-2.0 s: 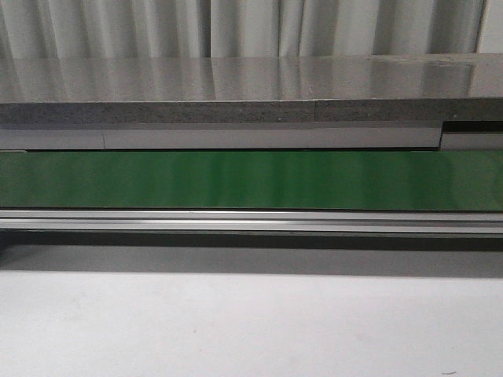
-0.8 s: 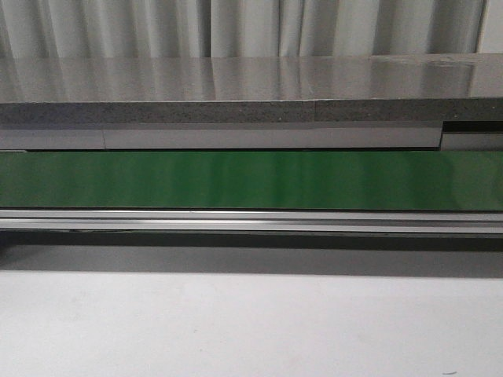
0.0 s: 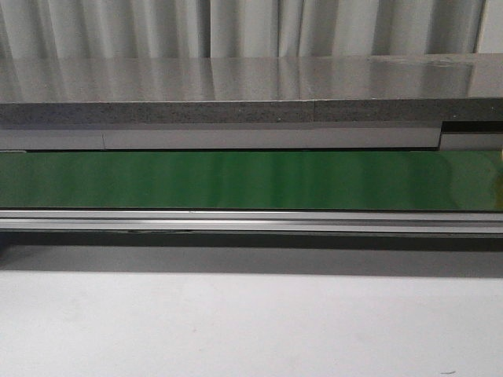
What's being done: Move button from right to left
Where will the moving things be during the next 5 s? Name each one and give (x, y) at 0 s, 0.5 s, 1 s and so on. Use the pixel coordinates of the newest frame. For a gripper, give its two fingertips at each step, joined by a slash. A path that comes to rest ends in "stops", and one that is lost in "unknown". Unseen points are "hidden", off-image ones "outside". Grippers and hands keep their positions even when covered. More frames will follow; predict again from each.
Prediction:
yellow and black push button: hidden (499, 163) (468, 165) (436, 167) (399, 167) (364, 167) (329, 167) (293, 167) (259, 167) (227, 166) (192, 166)

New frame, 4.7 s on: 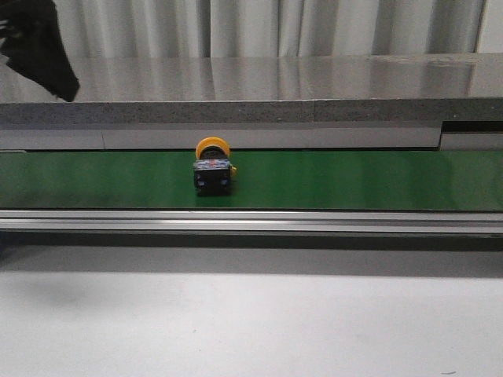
yellow and black push button: (214, 166) (177, 166) (141, 166) (92, 145) (43, 124) (4, 107) hidden hidden hidden hidden hidden
black gripper: (0, 108)/(72, 100) (45, 130)/(127, 119) (53, 141)/(136, 125) (34, 137)/(88, 125) (15, 134)/(41, 125) (0, 132)/(2, 126) outside outside outside outside outside

